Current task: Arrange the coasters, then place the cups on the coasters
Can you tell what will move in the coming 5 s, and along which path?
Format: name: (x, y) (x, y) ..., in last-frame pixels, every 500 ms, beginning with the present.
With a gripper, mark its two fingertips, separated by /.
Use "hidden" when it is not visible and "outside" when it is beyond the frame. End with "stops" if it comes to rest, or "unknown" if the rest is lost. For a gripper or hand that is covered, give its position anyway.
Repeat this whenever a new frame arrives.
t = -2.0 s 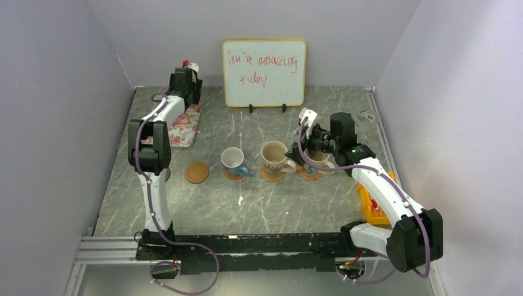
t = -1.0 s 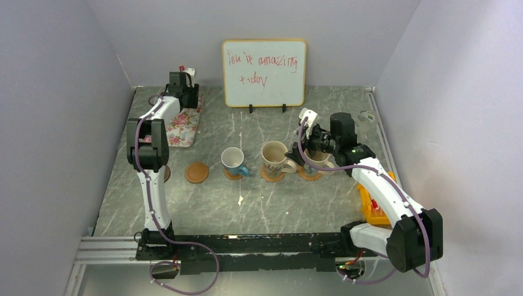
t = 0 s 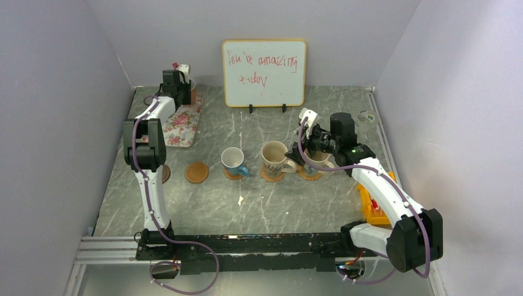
pink mug: (187, 92) (187, 92) (185, 94) (182, 96) (180, 105) (183, 123) (185, 140) (187, 146) (188, 152) (191, 156) (193, 161)
robot's left gripper: (183, 98)/(189, 98) (184, 97)/(186, 98) (181, 104)/(182, 104) (177, 101)/(179, 101) (177, 113)/(178, 114) (177, 136)/(179, 137) (179, 147)/(181, 148) (180, 154)/(182, 155) (182, 159)/(183, 160) (185, 166)/(186, 167) (185, 168)/(186, 170)

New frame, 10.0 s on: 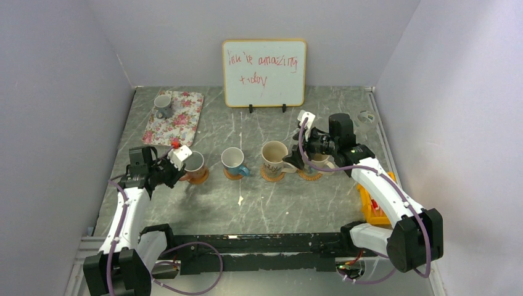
robot's left gripper: (183, 170)/(185, 172) (182, 171)/(186, 174) (174, 163)/(187, 177) (166, 150)/(185, 167) (161, 136)/(181, 149) (156, 123)/(177, 133) (152, 117)/(172, 123) (151, 107)/(170, 112) (150, 106)/(169, 111) (152, 108)/(170, 113) (155, 108)/(168, 112)

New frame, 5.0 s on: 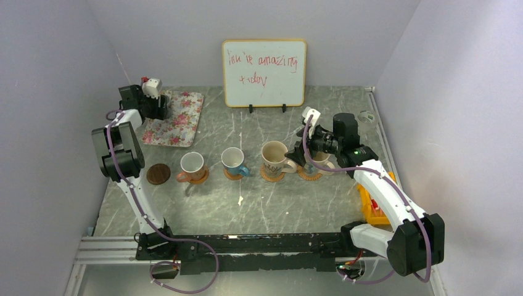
grey mug: (163, 106) (163, 106) (163, 106) (163, 106) (164, 107) (162, 102) (157, 108) (151, 120) (152, 134) (153, 147) (150, 154)
robot's left gripper: (154, 108)/(168, 112) (155, 109)/(166, 112) (156, 111)/(164, 113) (160, 112)/(162, 112) (160, 112)/(163, 112) (159, 109)/(161, 110) (156, 114)/(158, 114) (147, 131)/(149, 132) (146, 142)/(148, 143) (147, 154)/(149, 155) (146, 161)/(148, 163)

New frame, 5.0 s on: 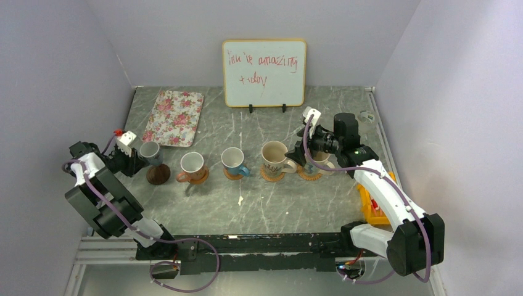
grey mug: (150, 154) (153, 162) (153, 164) (151, 166) stops
robot's left gripper: (146, 160)/(147, 162) (148, 169)/(150, 170) (148, 171)/(150, 172) (146, 172)/(148, 173) (147, 174)/(148, 175) (146, 174)/(148, 175) (146, 174)/(148, 176) (147, 177)/(149, 179) stops

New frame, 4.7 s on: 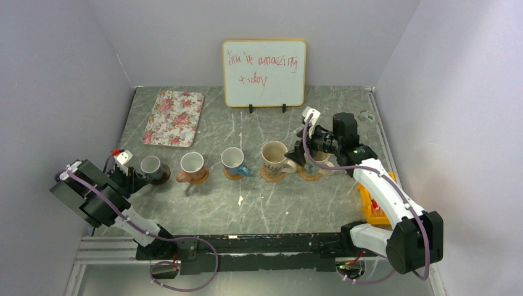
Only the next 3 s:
robot's left gripper: (147, 178)/(149, 180) (147, 178)/(150, 181) (145, 176)/(150, 182) (134, 171)/(148, 184) (123, 161)/(139, 176) (130, 146)/(147, 163) (180, 128)/(194, 147)
robot's right gripper: (285, 154)/(296, 135) (285, 154)/(296, 135) (285, 154)/(297, 135) (285, 154)/(296, 135) (285, 154)/(296, 135) (288, 152)/(301, 134) (306, 155)/(326, 137)

